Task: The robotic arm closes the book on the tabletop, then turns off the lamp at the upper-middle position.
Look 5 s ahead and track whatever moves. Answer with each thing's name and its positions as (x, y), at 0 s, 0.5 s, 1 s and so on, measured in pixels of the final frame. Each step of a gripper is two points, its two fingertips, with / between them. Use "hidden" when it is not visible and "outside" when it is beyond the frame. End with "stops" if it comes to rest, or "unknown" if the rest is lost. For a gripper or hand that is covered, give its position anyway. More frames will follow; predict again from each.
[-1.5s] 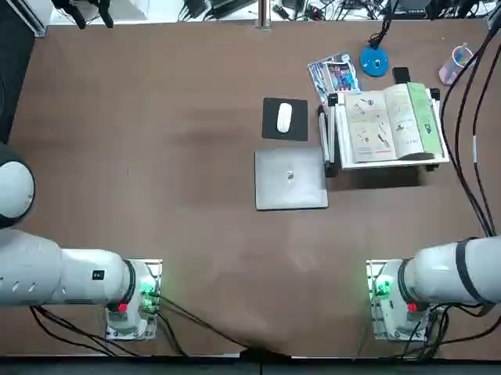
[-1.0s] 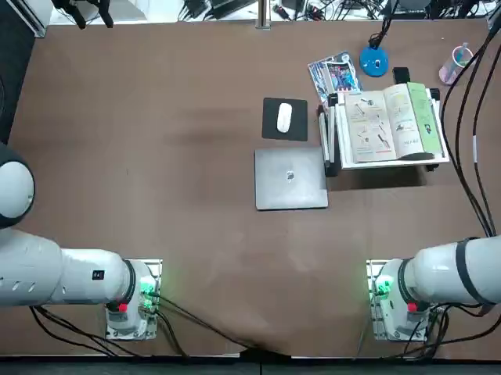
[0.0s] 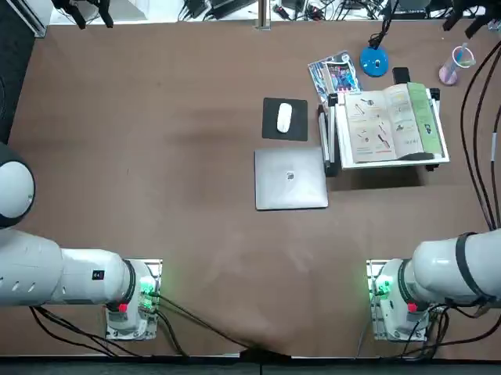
right gripper: (445, 29)/(468, 36) (442, 52)/(459, 60) (439, 75)/(449, 85) (430, 89)/(437, 100) (425, 94)/(430, 106) (423, 96)/(428, 107) (423, 96)/(429, 106) (423, 97)/(429, 105) (420, 96)/(424, 102) (418, 94)/(421, 98) (421, 86)/(423, 90)

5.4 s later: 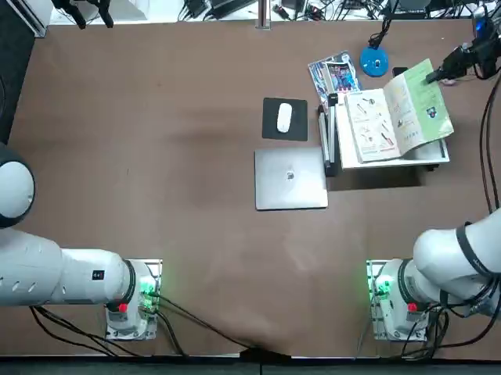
green-covered book: (398, 115) (401, 113) (397, 113) (394, 114) (391, 114) (383, 118) (375, 124) (373, 127) stops
right gripper: (426, 77)/(428, 81) (423, 73)/(426, 77) (415, 73)/(419, 77) (410, 73)/(413, 76) (405, 73)/(408, 76) (392, 78)/(396, 81) (381, 90)/(384, 92) (375, 97)/(378, 98) (369, 100)/(373, 101) (364, 102)/(370, 104) (363, 102)/(370, 104)

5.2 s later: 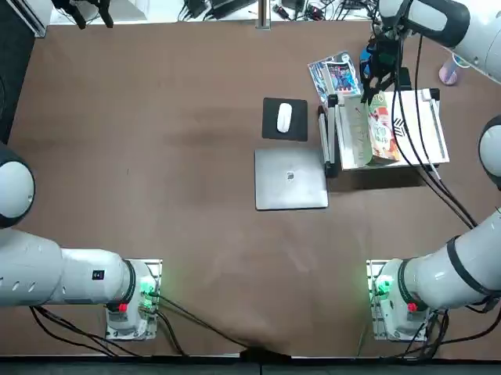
right gripper: (362, 102)/(369, 104) (359, 98)/(370, 102) (359, 85)/(372, 91) (358, 74)/(369, 78) (353, 76)/(362, 80) (347, 79)/(355, 82) (341, 81)/(348, 83) (336, 79)/(343, 81) (337, 59)/(344, 61) (348, 42)/(355, 44) (353, 49)/(360, 52)

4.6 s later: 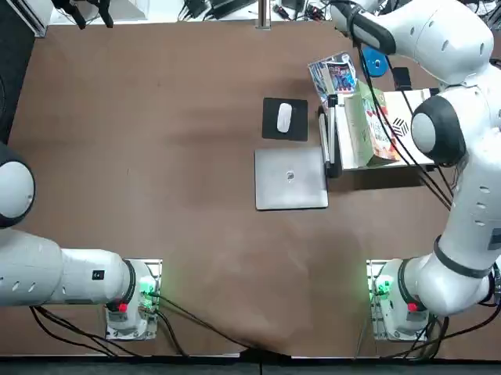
right gripper: (351, 41)/(359, 44) (353, 51)/(361, 53) (359, 50)/(366, 52) (363, 55)/(369, 57) (367, 59)/(372, 61) (369, 62)/(374, 63) (371, 63)/(376, 65) stops

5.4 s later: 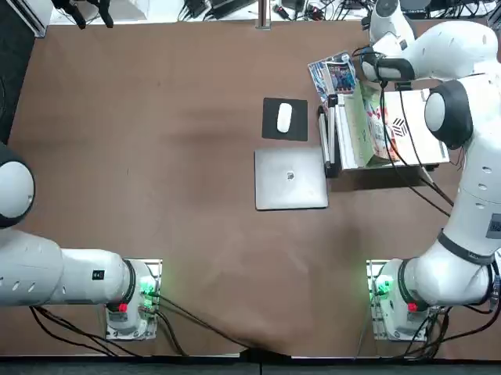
right gripper: (373, 65)/(377, 66) (373, 65)/(377, 66) (373, 64)/(378, 65) (372, 64)/(377, 65) (365, 66)/(370, 69) (356, 66)/(362, 69) (349, 62)/(354, 65) (354, 50)/(360, 52) (366, 42)/(372, 44) (376, 32)/(387, 34) (385, 18)/(402, 20)

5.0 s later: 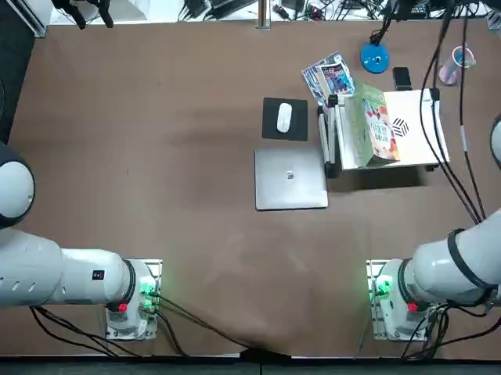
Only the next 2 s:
right gripper: (385, 18)/(402, 20) (407, 10)/(429, 13) (414, 17)/(439, 19) (421, 24)/(449, 24) (425, 29)/(456, 27)

